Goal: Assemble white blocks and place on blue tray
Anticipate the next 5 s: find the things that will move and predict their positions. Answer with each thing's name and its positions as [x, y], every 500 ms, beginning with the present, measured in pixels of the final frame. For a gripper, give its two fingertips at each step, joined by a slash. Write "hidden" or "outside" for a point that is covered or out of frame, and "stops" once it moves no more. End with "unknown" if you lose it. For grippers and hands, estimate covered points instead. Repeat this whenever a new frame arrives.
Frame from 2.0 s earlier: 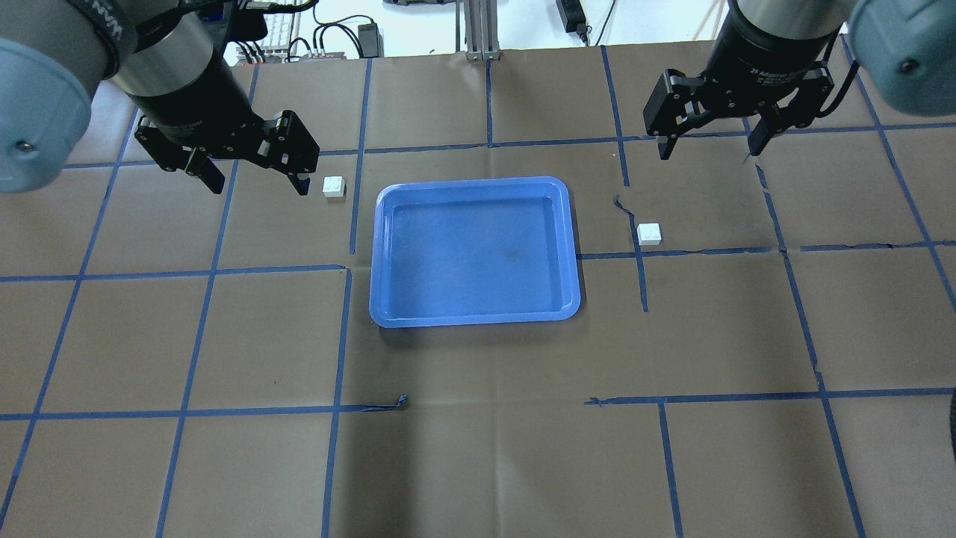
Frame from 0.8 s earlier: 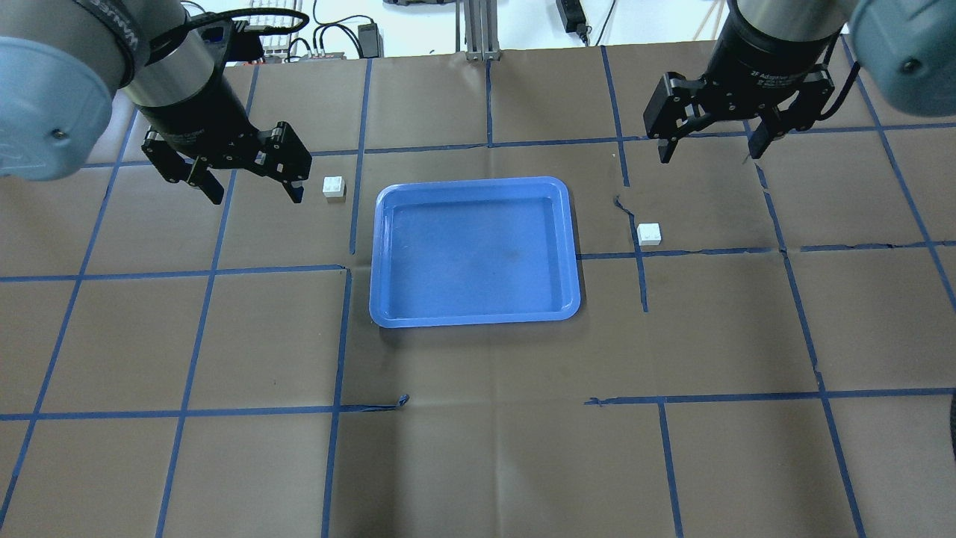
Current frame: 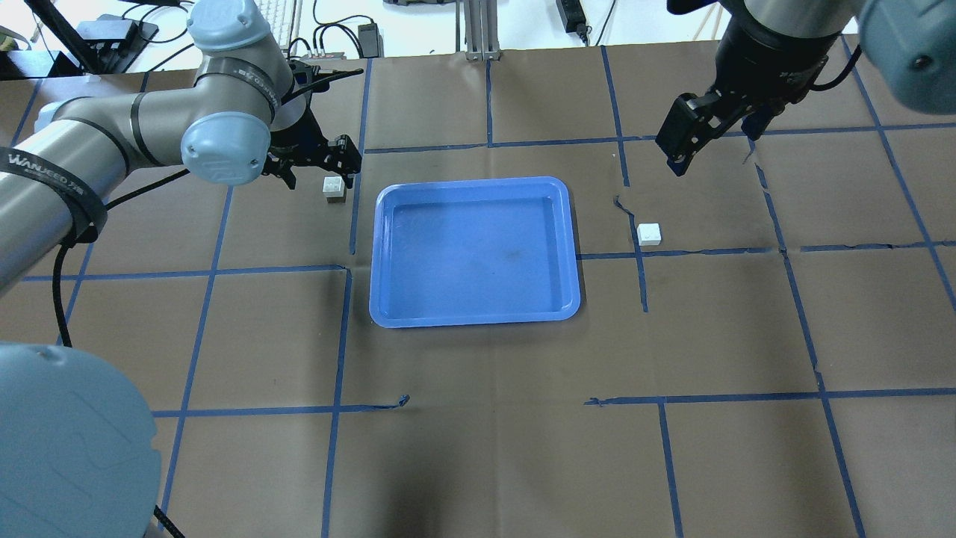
white block: [333, 187] [333, 187] [333, 187] [333, 182] [346, 179] [408, 196] hidden hidden hidden [459, 262] [459, 262]
robot's left gripper: [295, 182]/[347, 181] [315, 178]/[362, 178] [321, 180]/[364, 182] [330, 177]/[351, 178] [324, 156]/[342, 160] [408, 183]/[421, 196] [450, 232]/[453, 250] [466, 247]/[466, 265] [466, 246]/[467, 277] [454, 220]/[455, 270] [392, 189]/[399, 249]
robot's right gripper: [677, 168]/[744, 136] [715, 175]/[739, 116] [754, 173]/[740, 109] [707, 198]/[689, 141] [682, 228]/[672, 176] [665, 245]/[656, 198] [661, 253]/[652, 208] [660, 256]/[651, 211] [659, 254]/[651, 215] [656, 243]/[652, 223] [659, 237]/[655, 220]

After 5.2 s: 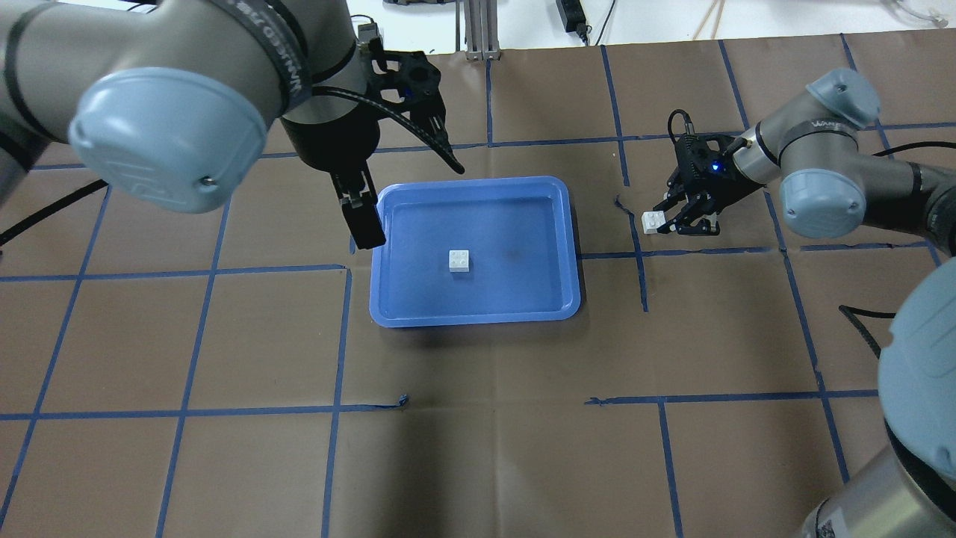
white block: [653, 221] [629, 210] [587, 203] [523, 210] [493, 228] [486, 247] [484, 256] [482, 258] stops
robot's left gripper: [356, 181]/[374, 242] [246, 173]/[308, 209] [202, 182]/[280, 191] [188, 180]/[268, 184] [186, 179]/[266, 181] [185, 176]/[264, 178] stops
robot's right gripper: [661, 230]/[658, 212] [662, 207]/[659, 188] [591, 210]/[591, 191] [522, 220]/[523, 201] [496, 237]/[498, 219] [491, 257]/[492, 239] [488, 265]/[490, 247] stops

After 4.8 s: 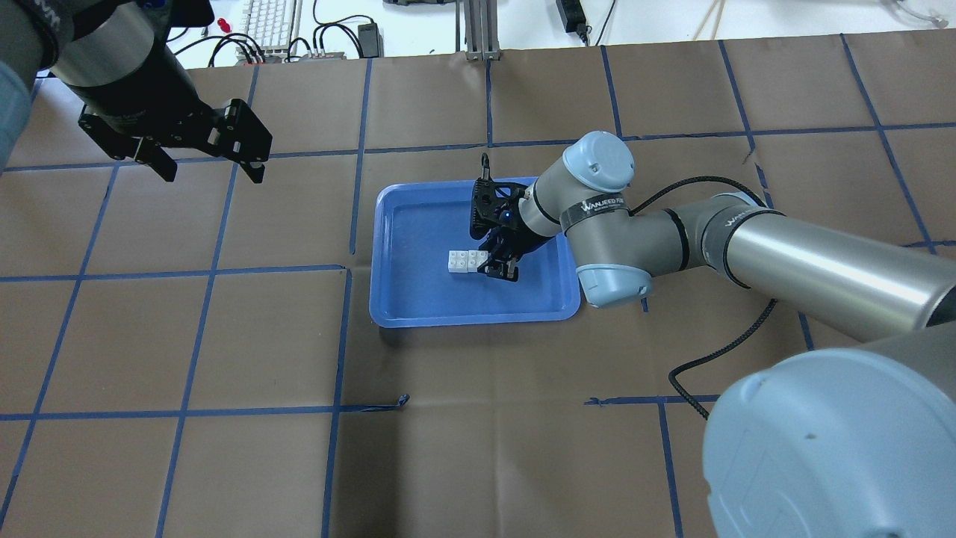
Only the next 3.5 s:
robot's right gripper: [483, 269]/[484, 251] [483, 269]/[484, 252] [483, 271]/[485, 250] [483, 274]/[486, 245] [492, 265]/[499, 218] [544, 242]/[568, 200] [602, 222]/[649, 190] [648, 172]/[720, 153]

